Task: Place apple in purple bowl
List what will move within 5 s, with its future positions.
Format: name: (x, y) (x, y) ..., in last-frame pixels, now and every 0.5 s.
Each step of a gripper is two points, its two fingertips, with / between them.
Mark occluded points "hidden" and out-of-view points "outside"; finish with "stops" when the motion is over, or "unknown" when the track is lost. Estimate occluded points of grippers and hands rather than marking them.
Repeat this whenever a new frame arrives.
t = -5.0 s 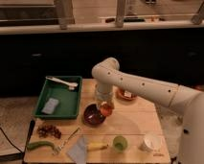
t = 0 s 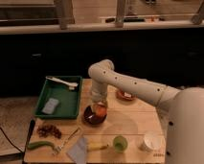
red apple: (101, 110) (101, 110) (101, 109) (102, 109) (102, 108) (102, 107) (103, 107) (102, 107) (99, 109) (97, 115) (94, 116)
robot's right gripper: (101, 112)/(92, 114) (101, 111)/(93, 113) (100, 111)/(95, 112) (100, 110)/(96, 111) (100, 109)/(96, 110) (100, 109)/(96, 110) (101, 109)/(96, 110) (103, 109)/(93, 111) (106, 107)/(87, 111) stops

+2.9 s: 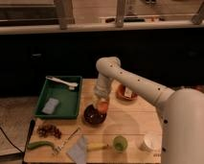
red apple: (103, 107) (103, 107) (99, 108) (97, 115) (95, 116) (96, 113) stops
robot's right gripper: (100, 109)/(96, 110) (102, 109)/(95, 110) (106, 107)/(88, 111) (105, 107)/(87, 111) (105, 107)/(86, 111) (105, 106)/(86, 110) stops

